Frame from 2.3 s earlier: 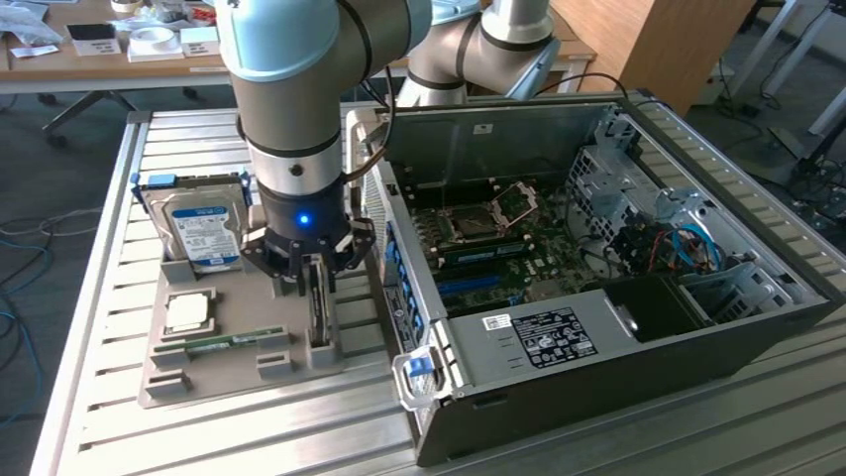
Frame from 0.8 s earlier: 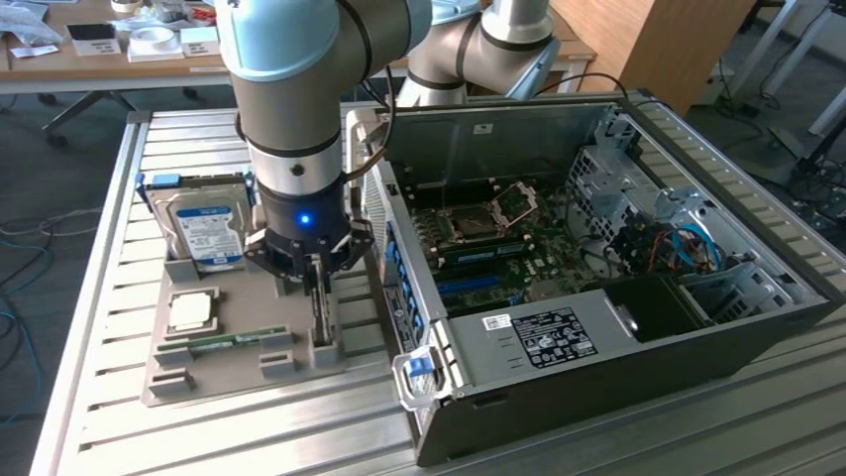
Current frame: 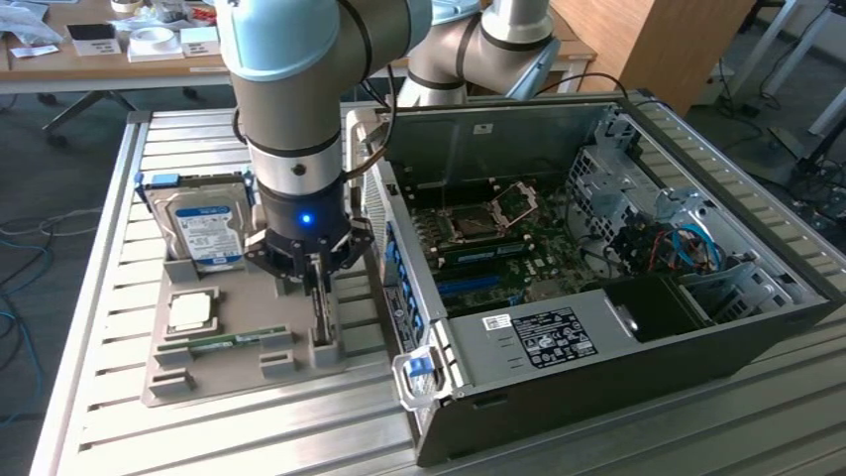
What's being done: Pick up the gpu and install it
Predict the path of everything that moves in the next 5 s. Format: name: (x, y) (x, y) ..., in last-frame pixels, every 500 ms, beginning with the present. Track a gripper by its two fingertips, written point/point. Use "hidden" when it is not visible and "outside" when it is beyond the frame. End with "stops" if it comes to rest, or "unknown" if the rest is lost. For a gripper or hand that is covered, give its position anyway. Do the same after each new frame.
graphics card: (319, 294) (319, 289) (318, 282) (317, 274) (316, 261) (315, 248) (314, 235) (314, 221) (313, 207) (311, 193) (310, 179)
gripper: (325, 287)/(310, 290) (325, 283)/(310, 285) (324, 275)/(309, 277) (324, 266)/(308, 268) (324, 255)/(307, 257) (323, 243)/(306, 246) (322, 230)/(304, 232) (321, 216)/(303, 218) (320, 201)/(301, 203) (319, 185)/(300, 187) (318, 172)/(298, 174)

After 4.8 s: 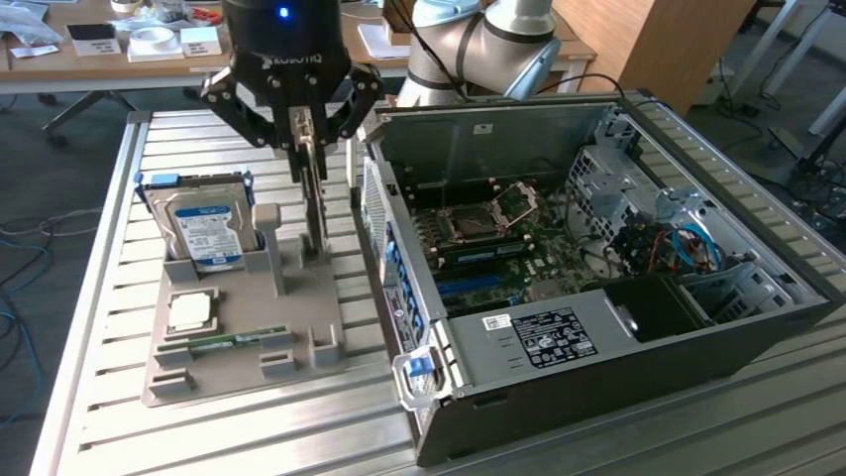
graphics card: (311, 182) (310, 175) (309, 172) (311, 172) (322, 170) (339, 168) (364, 165) (385, 164) (407, 162) (429, 160) (451, 157)
gripper: (318, 176)/(299, 179) (318, 167)/(298, 169) (318, 164)/(298, 166) (319, 164)/(299, 166) (328, 163)/(308, 165) (345, 161)/(326, 163) (365, 159)/(346, 161) (386, 157)/(367, 159) (406, 155)/(388, 156) (427, 152)/(410, 154) (450, 149)/(433, 151)

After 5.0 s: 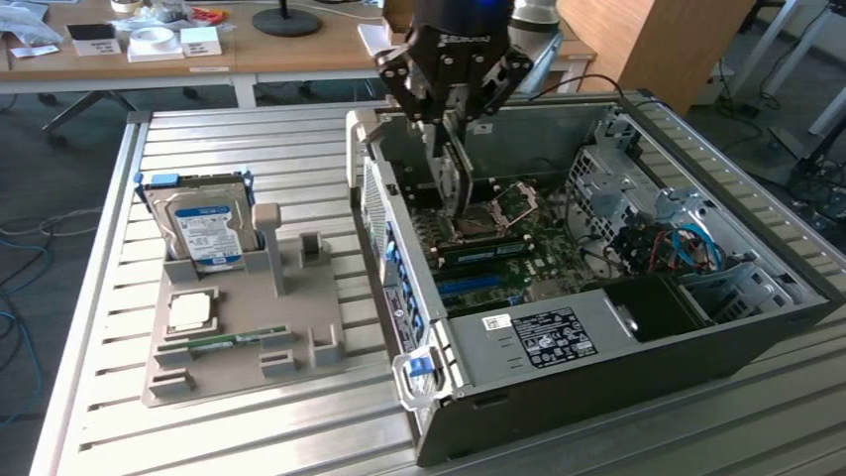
graphics card: (451, 157) (473, 155) (494, 155) (512, 152) (527, 149) (539, 147) (546, 147) (550, 147) (555, 147) (564, 146) (573, 145)
gripper: (450, 149)/(433, 151) (471, 147)/(455, 149) (492, 144)/(476, 146) (510, 142)/(494, 144) (525, 141)/(509, 143) (537, 140)/(522, 141) (547, 139)/(532, 140) (548, 139)/(533, 140) (553, 138)/(538, 140) (565, 137)/(550, 138) (575, 136)/(561, 137)

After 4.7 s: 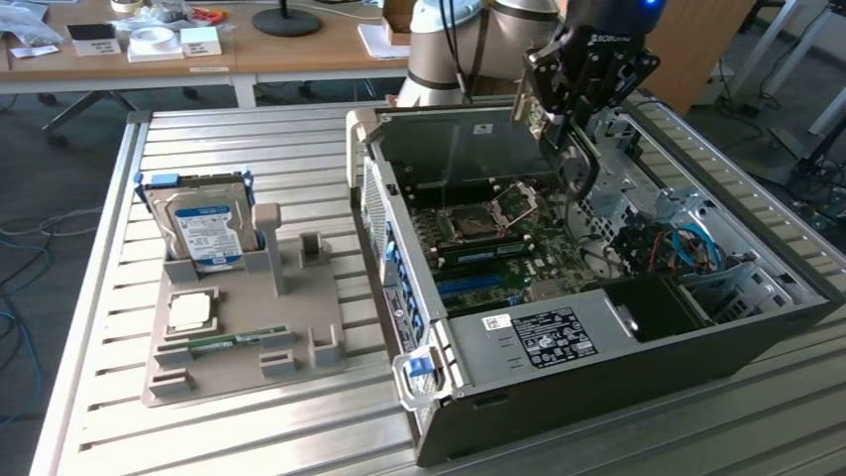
graphics card: (568, 145) (577, 145) (585, 144) (593, 143) (601, 143) (607, 143) stops
gripper: (569, 136)/(554, 138) (580, 135)/(566, 137) (594, 134)/(580, 136) (604, 133)/(590, 134) (605, 133)/(591, 134) (611, 132)/(597, 134) stops

